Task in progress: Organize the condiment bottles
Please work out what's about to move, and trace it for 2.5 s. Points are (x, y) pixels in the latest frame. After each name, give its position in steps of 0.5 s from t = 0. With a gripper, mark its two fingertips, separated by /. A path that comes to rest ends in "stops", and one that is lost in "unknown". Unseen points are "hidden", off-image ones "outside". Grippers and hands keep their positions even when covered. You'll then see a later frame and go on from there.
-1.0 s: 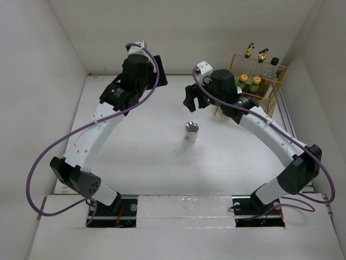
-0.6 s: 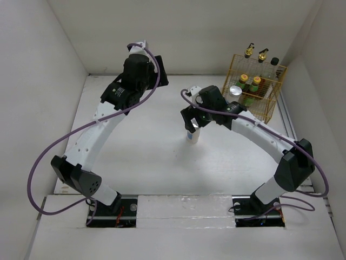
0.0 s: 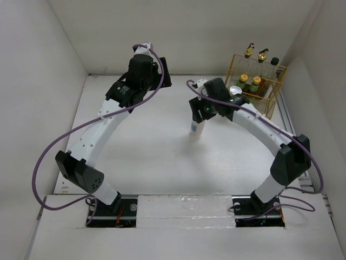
white shaker with silver lid: (197, 126) (256, 85) (252, 94) (250, 99) (248, 104) (247, 105)
robot's left gripper: (151, 80)/(169, 77) (155, 80)/(173, 78) (157, 80)/(175, 78) (157, 81)/(176, 79) (158, 82)/(177, 80) (153, 82)/(174, 79)
robot's right gripper: (195, 118)/(205, 112) (258, 76)/(273, 76) (252, 84)/(265, 86) (247, 95)/(259, 97) (241, 90)/(260, 91) (224, 84)/(245, 77)

